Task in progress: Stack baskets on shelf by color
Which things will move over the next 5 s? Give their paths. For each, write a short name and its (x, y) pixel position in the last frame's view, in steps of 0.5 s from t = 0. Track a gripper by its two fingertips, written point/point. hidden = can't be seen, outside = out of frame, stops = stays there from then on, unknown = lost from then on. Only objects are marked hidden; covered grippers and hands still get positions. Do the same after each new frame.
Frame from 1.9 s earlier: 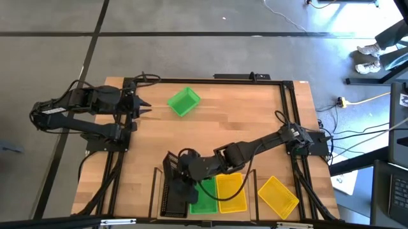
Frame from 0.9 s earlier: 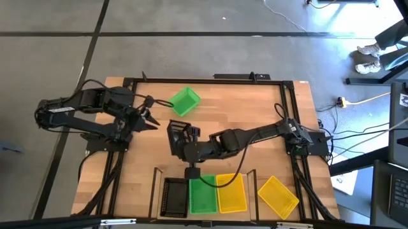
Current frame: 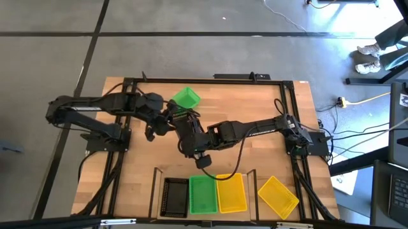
black plastic basket: (186, 128) (184, 129) (183, 131) (182, 132) (182, 133) (182, 134) (182, 133) (181, 135) (180, 142) (180, 146) (182, 147)
robot's left gripper: (179, 126)/(177, 128) (178, 128)/(178, 129) (174, 132)/(174, 132) (172, 134)/(172, 134) (173, 135)/(173, 135) (172, 136)/(172, 136) (172, 136)/(172, 136) (171, 135)/(171, 135) (166, 145)/(166, 145) (166, 147)/(166, 147) (171, 146)/(171, 146)
robot's right gripper: (187, 143)/(187, 143) (188, 144)/(188, 143) (187, 143)/(187, 142) (184, 145)/(184, 144) (184, 145)/(184, 145) (185, 146)/(184, 142) (183, 147)/(182, 142) (183, 148)/(182, 142) (178, 151)/(177, 144) (180, 164)/(178, 157) (201, 183)/(197, 176)

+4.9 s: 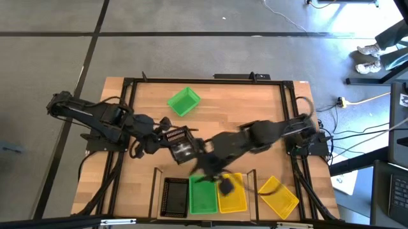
black plastic basket: (182, 145) (184, 153) (177, 170) (172, 183) (170, 191) (171, 193) (173, 196) stops
robot's left gripper: (169, 146)/(169, 146) (170, 154)/(170, 154) (160, 172)/(160, 172) (161, 180)/(161, 180) (159, 186)/(159, 186) (162, 188)/(162, 188) (163, 189)/(161, 189) (163, 187)/(161, 188) (164, 187)/(162, 187) (166, 186)/(164, 187) (169, 182)/(167, 183)
robot's right gripper: (192, 183)/(188, 176) (207, 178)/(203, 171) (209, 172)/(205, 165) (208, 169)/(204, 161) (206, 165)/(203, 158) stops

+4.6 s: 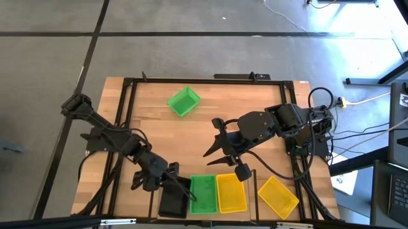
robot's left gripper: (167, 187)/(164, 187) (170, 178)/(168, 179) (179, 134)/(178, 137) (179, 106)/(180, 108) (182, 106)/(184, 107) (183, 110)/(185, 112) (184, 109)/(186, 110) (184, 111)/(185, 113) (185, 112)/(185, 112) (185, 114)/(185, 114) (183, 118)/(183, 118)
robot's right gripper: (207, 165)/(204, 157) (208, 165)/(204, 157) (215, 146)/(214, 139) (226, 127)/(225, 121) (226, 117)/(227, 111) (226, 117)/(226, 111) (226, 117)/(226, 111) (226, 107)/(228, 101) (227, 101)/(229, 95) (226, 101)/(228, 95) (216, 77)/(220, 71)

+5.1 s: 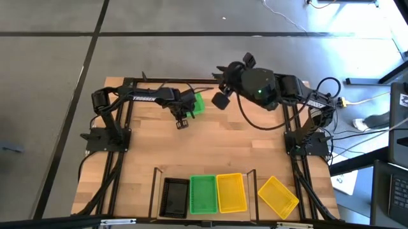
green plastic basket: (188, 104) (190, 111) (194, 134) (193, 162) (194, 186) (200, 192) stops
robot's left gripper: (183, 118)/(183, 118) (182, 120)/(182, 120) (180, 134)/(180, 134) (180, 161)/(180, 161) (183, 179)/(183, 179) (189, 184)/(189, 184) (190, 181)/(190, 181) (191, 179)/(188, 180) (191, 158)/(189, 160) (189, 131)/(187, 134) (185, 123)/(184, 125)
robot's right gripper: (213, 74)/(217, 68) (211, 121)/(210, 114) (220, 138)/(217, 132) (220, 139)/(218, 133) (220, 142)/(217, 136) (219, 142)/(217, 135) (219, 141)/(216, 135) (218, 141)/(215, 135) (221, 148)/(218, 142) (242, 151)/(241, 145) (260, 144)/(260, 139)

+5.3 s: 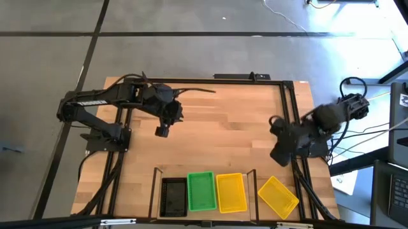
yellow plastic basket: (278, 197) (278, 197) (278, 197) (279, 192) (281, 185) (282, 178) (271, 171) (257, 172) (237, 185) (234, 188) (231, 192)
robot's left gripper: (184, 118)/(183, 120) (183, 120)/(182, 122) (185, 118)/(184, 121) (185, 118)/(184, 120) (185, 118)/(184, 121) (183, 123)/(182, 125) (181, 123)/(180, 126) (181, 123)/(180, 126) stops
robot's right gripper: (273, 152)/(275, 147) (278, 170)/(281, 166) (277, 180)/(281, 177) (274, 183)/(276, 179) (272, 183)/(272, 182) (284, 166)/(284, 166) (278, 154)/(278, 154) (263, 157)/(263, 157) (243, 170)/(243, 170) (242, 177)/(242, 177) (239, 178)/(241, 177)

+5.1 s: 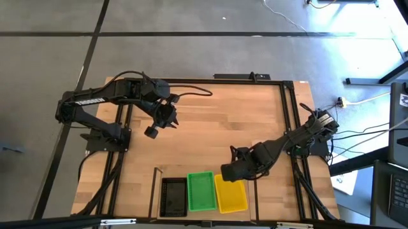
robot's left gripper: (178, 125)/(177, 127) (178, 124)/(176, 127) (169, 121)/(168, 123) (153, 118)/(153, 121) (132, 106)/(132, 106) (121, 107)/(121, 107) (119, 107)/(119, 107) (127, 108)/(127, 108) (150, 114)/(150, 114) (161, 120)/(161, 120) (162, 121)/(162, 121)
robot's right gripper: (239, 177)/(241, 177) (241, 178)/(244, 178) (229, 149)/(231, 148) (230, 117)/(230, 117) (265, 103)/(265, 103) (278, 120)/(278, 120) (291, 123)/(291, 123) (294, 123)/(294, 123) (271, 134)/(271, 134) (259, 142)/(259, 142) (258, 138)/(258, 137)

